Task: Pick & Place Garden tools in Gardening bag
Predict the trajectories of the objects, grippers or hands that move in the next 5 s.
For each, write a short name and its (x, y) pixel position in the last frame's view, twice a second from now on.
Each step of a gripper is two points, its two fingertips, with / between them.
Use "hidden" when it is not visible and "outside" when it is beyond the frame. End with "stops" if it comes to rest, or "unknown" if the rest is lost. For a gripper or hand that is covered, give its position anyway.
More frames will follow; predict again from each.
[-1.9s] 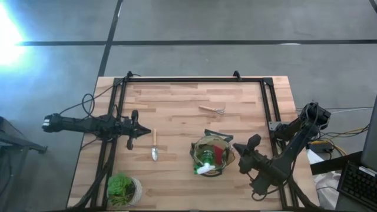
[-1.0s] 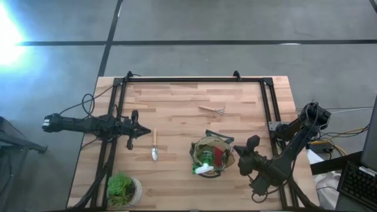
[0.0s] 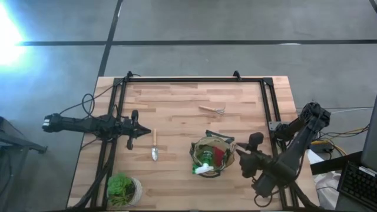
robot's right gripper: (236, 149)/(237, 144) (245, 121)/(246, 117) (234, 114)/(234, 111) (241, 99)/(241, 96) (247, 102)/(247, 100) (228, 96)/(228, 95) (219, 93)/(219, 92) (213, 93)/(213, 91) (215, 102)/(215, 98) (214, 109)/(214, 105) (212, 111)/(212, 106)

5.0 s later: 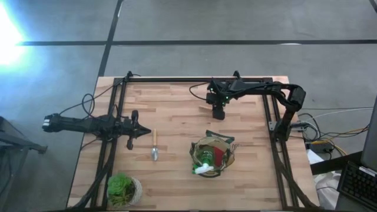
small wooden-handled rake: (212, 110) (212, 110) (213, 109) (214, 108) (214, 107) (221, 99) (225, 97) (225, 103) (226, 108) (221, 121) (212, 143)
robot's right gripper: (212, 111)/(212, 106) (212, 112)/(212, 108) (212, 112)/(212, 109) (212, 111)/(212, 110) (215, 108)/(215, 106) (219, 98)/(220, 97) (228, 93)/(228, 92) (228, 98)/(228, 96) (228, 107)/(229, 106) (228, 110)/(228, 108) (214, 148)/(214, 146)

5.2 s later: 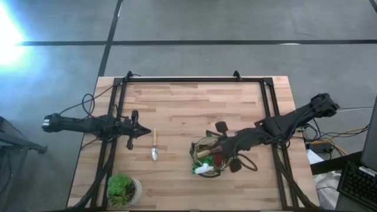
small wooden-handled rake: (209, 151) (218, 154) (217, 149) (215, 147) (214, 145) (213, 145) (212, 147) stops
robot's right gripper: (209, 152)/(208, 150) (211, 154)/(210, 152) (214, 150)/(213, 148) (209, 145)/(209, 143) (210, 144)/(210, 143) (212, 146)/(212, 145) (211, 150)/(211, 149) (210, 152)/(210, 151) (211, 152)/(211, 151) (211, 154)/(210, 149) (213, 153)/(212, 147)

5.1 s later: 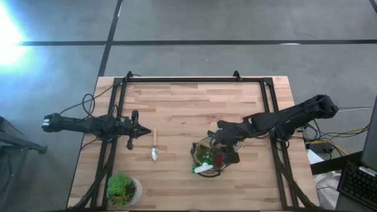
robot's left gripper: (151, 132)/(151, 133) (151, 132)/(151, 133) (151, 132)/(151, 133) (151, 132)/(151, 133) (151, 132)/(151, 133) (146, 123)/(146, 124) (158, 124)/(158, 124) (170, 144)/(170, 145) (177, 162)/(176, 163) (182, 172)/(182, 173) (185, 174)/(185, 175)
robot's right gripper: (215, 152)/(213, 146) (226, 137)/(226, 133) (242, 132)/(242, 132) (252, 132)/(252, 132) (249, 131)/(249, 131) (248, 131)/(248, 131) (243, 130)/(243, 130) (245, 131)/(245, 131) (243, 130)/(243, 130) (240, 129)/(240, 129) (235, 127)/(235, 127)

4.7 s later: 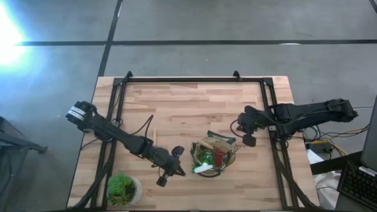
khaki gardening bag: (213, 154) (213, 154) (213, 154) (213, 154) (214, 152) (214, 150) (210, 150) (203, 150) stops
green spray bottle: (205, 162) (205, 162) (205, 162) (205, 161) (205, 158) (204, 154) (200, 150) (193, 147) stops
robot's left gripper: (185, 175)/(184, 176) (186, 175)/(186, 176) (190, 174)/(190, 175) (193, 167)/(193, 168) (195, 159)/(195, 160) (196, 150)/(195, 150) (196, 142)/(195, 142) (193, 134)/(193, 135) (191, 128)/(191, 129) (185, 130)/(185, 131) (177, 126)/(177, 127)
robot's right gripper: (237, 130)/(237, 130) (233, 128)/(233, 128) (229, 134)/(229, 134) (227, 138)/(227, 138) (226, 144)/(226, 143) (224, 147)/(224, 147) (222, 149)/(222, 149) (212, 158)/(212, 158) (214, 151)/(214, 151) (218, 147)/(218, 147) (224, 140)/(224, 140)

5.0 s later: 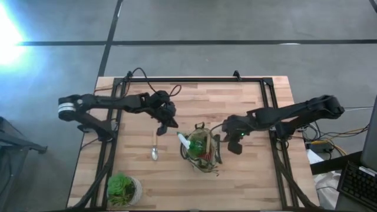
small wooden-handled trowel: (154, 145) (154, 145) (154, 145) (154, 145) (154, 145) (154, 145) (155, 140) (156, 133) (161, 119) (173, 121) (176, 119)
robot's left gripper: (178, 126)/(178, 127) (168, 133)/(168, 133) (156, 135)/(157, 136) (153, 131)/(157, 134) (151, 131)/(157, 133) (152, 133)/(158, 134) (151, 132)/(155, 133) (155, 126)/(157, 126) (162, 107)/(163, 108) (174, 110)/(174, 113) (175, 112)/(175, 115)
robot's right gripper: (223, 141)/(223, 141) (232, 132)/(232, 132) (232, 128)/(232, 128) (232, 128)/(232, 128) (232, 128)/(232, 128) (232, 127)/(232, 127) (232, 126)/(232, 126) (232, 125)/(232, 125) (230, 125)/(230, 125) (225, 117)/(225, 117) (209, 106)/(209, 106)

